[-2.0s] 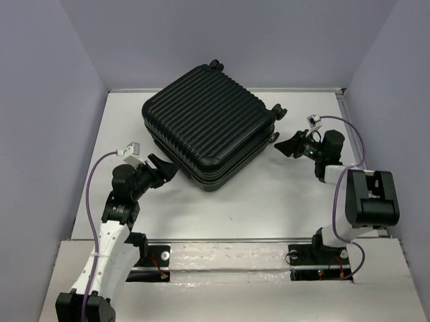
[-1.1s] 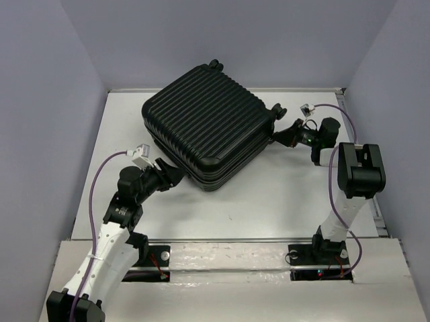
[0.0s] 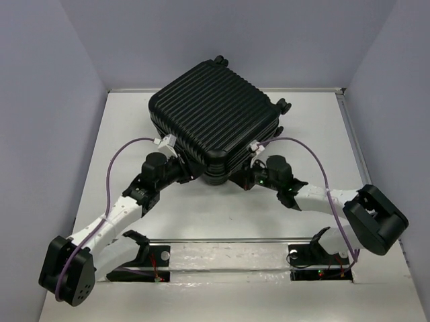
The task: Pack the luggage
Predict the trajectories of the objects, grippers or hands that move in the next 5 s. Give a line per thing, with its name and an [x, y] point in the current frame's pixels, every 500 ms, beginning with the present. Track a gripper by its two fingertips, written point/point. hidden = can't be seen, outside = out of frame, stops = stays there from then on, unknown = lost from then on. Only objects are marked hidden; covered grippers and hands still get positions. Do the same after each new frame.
black ribbed suitcase: [216, 120] [212, 119] [211, 119] [211, 119] [211, 119] [211, 119] [214, 120] [229, 127] [237, 131] [234, 134] [228, 140]
robot's left gripper: [199, 168]/[207, 166] [200, 168]/[208, 166] [187, 128]/[203, 125] [168, 129]/[186, 124] [148, 106]/[167, 97] [147, 105]/[166, 96] [147, 111]/[165, 102] [136, 125]/[157, 117] [152, 97]/[171, 89] [183, 68]/[194, 61] [196, 92]/[203, 87]
robot's right gripper: [228, 177]/[228, 177] [196, 180]/[196, 180] [202, 194]/[218, 189] [274, 125]/[290, 136] [272, 105]/[282, 121] [267, 98]/[269, 114] [267, 100]/[269, 111] [285, 133]/[289, 140] [290, 141]/[293, 146] [289, 141]/[292, 146] [281, 138]/[285, 141]

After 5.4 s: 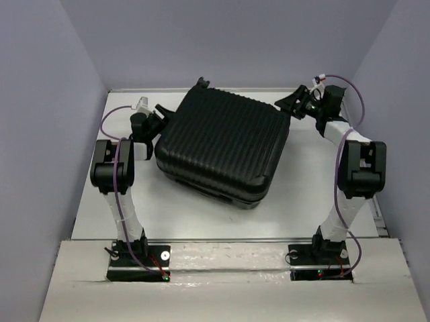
black ribbed suitcase: [222, 146] [241, 153] [235, 159] [235, 159] [235, 158] [228, 144] [215, 124] [215, 124] [214, 123] [214, 121] [212, 119]
robot's left gripper: [177, 119]/[184, 112] [162, 137]/[175, 129] [167, 120]/[184, 117] [167, 147]/[185, 146] [158, 153]/[178, 153] [167, 162]/[184, 163] [170, 166]/[187, 166] stops
robot's right gripper: [275, 104]/[281, 109] [250, 78]/[257, 88] [265, 59]/[276, 70] [218, 162]/[218, 162] [229, 235]/[229, 235] [230, 192]/[230, 192] [226, 175]/[228, 173] [282, 151]/[287, 152] [274, 150]/[281, 150] [273, 140]/[278, 139] [272, 135]/[273, 134]

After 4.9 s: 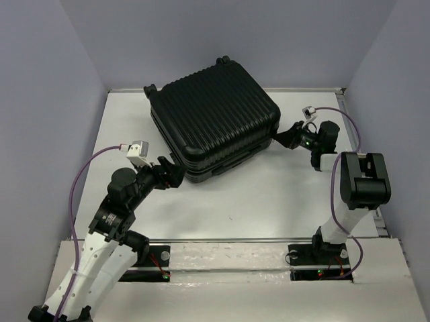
black ribbed suitcase: [213, 120] [211, 120] [219, 120] [234, 122] [228, 125] [224, 127] [224, 127] [220, 128] [215, 129] stops
robot's left gripper: [168, 166]/[186, 166] [169, 163]/[187, 160] [176, 149]/[193, 142] [182, 147]/[198, 141] [179, 146]/[196, 142] [149, 104]/[167, 95] [153, 114]/[167, 103] [169, 140]/[183, 131] [179, 167]/[194, 162] [181, 154]/[197, 152] [175, 163]/[191, 163]
robot's right gripper: [272, 136]/[274, 135] [273, 135]/[273, 135] [267, 148]/[267, 148] [225, 172]/[225, 172] [185, 175]/[194, 170] [224, 167]/[224, 167] [272, 118]/[291, 126] [260, 99]/[276, 105] [233, 80]/[246, 85] [245, 103]/[246, 102] [244, 185]/[252, 180]

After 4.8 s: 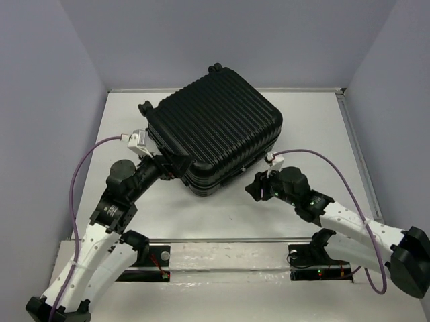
black ribbed suitcase: [212, 129] [212, 129] [212, 129] [213, 129] [218, 129] [217, 129] [219, 126] [220, 125] [220, 125] [220, 125] [206, 125]
robot's left gripper: [177, 156]/[193, 156] [169, 175]/[184, 171] [174, 181]/[189, 176] [188, 183]/[195, 181] [208, 184]/[215, 183] [206, 181]/[221, 180] [155, 109]/[173, 100] [147, 111]/[160, 96] [155, 104]/[162, 92] [157, 104]/[162, 95] [148, 123]/[153, 114]
robot's right gripper: [244, 187]/[252, 182] [241, 176]/[250, 171] [238, 168]/[246, 164] [242, 166]/[242, 166] [219, 196]/[219, 196] [206, 194]/[207, 194] [215, 210]/[221, 205] [228, 211]/[232, 210] [231, 211]/[236, 209] [233, 198]/[247, 195] [254, 156]/[263, 156]

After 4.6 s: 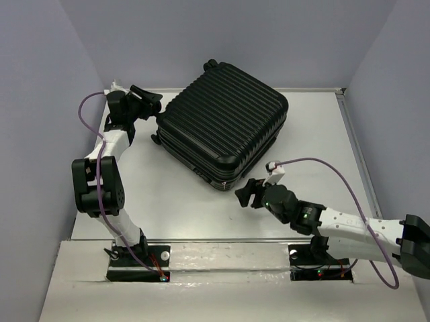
black ribbed suitcase: [220, 125] [203, 125] [194, 118] [193, 117] [193, 117] [193, 116] [194, 117] [200, 119] [203, 121] [198, 119] [195, 117]
robot's left gripper: [156, 104]/[161, 95] [142, 129]/[147, 120] [145, 139]/[151, 132] [147, 140]/[154, 133] [148, 140]/[154, 134] [148, 141]/[155, 134] [149, 140]/[156, 134] [175, 146]/[181, 141] [166, 151]/[172, 145] [176, 152]/[181, 146] [182, 152]/[187, 146]
robot's right gripper: [236, 190]/[251, 188] [251, 148]/[260, 148] [235, 136]/[243, 132] [257, 160]/[264, 159] [248, 149]/[255, 145] [246, 146]/[250, 143] [239, 151]/[239, 151] [186, 175]/[186, 175] [170, 171]/[170, 171] [172, 164]/[172, 164] [172, 161]/[175, 162]

